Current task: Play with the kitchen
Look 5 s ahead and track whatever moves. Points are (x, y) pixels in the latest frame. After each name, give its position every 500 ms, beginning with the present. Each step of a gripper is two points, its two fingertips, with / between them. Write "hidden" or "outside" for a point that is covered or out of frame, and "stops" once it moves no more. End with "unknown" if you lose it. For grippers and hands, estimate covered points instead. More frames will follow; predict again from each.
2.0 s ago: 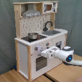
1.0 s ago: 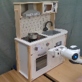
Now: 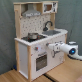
white robot gripper: (49, 44)/(55, 43) (49, 44)/(54, 42) (49, 45)/(54, 43) (51, 46)/(57, 44) (52, 47)/(57, 46) (53, 48)/(58, 47) (53, 48)/(58, 48) (54, 50)/(58, 51) (54, 51)/(58, 54) (54, 53)/(58, 57) (54, 54)/(58, 59)

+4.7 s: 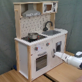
white robot gripper: (54, 54)/(59, 58) (54, 53)/(58, 58) (54, 50)/(57, 57) (52, 50)/(54, 57) (49, 49)/(51, 56) (47, 49)/(49, 56) (46, 49)/(47, 56) (45, 50)/(46, 58) (47, 52)/(48, 59) (51, 51)/(52, 58) (53, 49)/(54, 57)

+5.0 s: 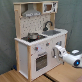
white robot gripper: (53, 49)/(54, 57) (54, 45)/(55, 52) (54, 42)/(56, 48) (53, 38)/(56, 44) (53, 36)/(56, 41) (52, 33)/(55, 38) (51, 31)/(55, 35) (50, 29)/(54, 33) (50, 27)/(54, 29) (51, 24)/(55, 26) (52, 21)/(56, 22)

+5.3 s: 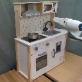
white robot gripper: (53, 19)/(57, 20) (53, 18)/(57, 19) (52, 18)/(57, 18) (52, 17)/(57, 16) (50, 15)/(56, 14) (49, 15)/(55, 14) (47, 14)/(53, 13) (45, 13)/(51, 12) (43, 12)/(48, 11) (42, 12)/(47, 11) (43, 14)/(48, 13)

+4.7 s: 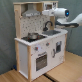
white robot gripper: (42, 12)/(47, 11) (43, 14)/(49, 13) (45, 16)/(50, 16) (46, 17)/(51, 16) (45, 13)/(50, 13) (45, 11)/(49, 12) (43, 11)/(48, 12) (42, 13)/(47, 14) (42, 15)/(46, 16) (41, 16)/(45, 18) (40, 18)/(44, 21)

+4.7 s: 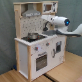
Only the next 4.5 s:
white robot gripper: (40, 17)/(45, 19) (39, 19)/(44, 22) (39, 21)/(43, 25) (38, 22)/(42, 27) (37, 24)/(42, 29) (36, 25)/(41, 31) (36, 27)/(41, 33) (36, 28)/(40, 35) (36, 30)/(40, 36) (35, 30)/(39, 36)

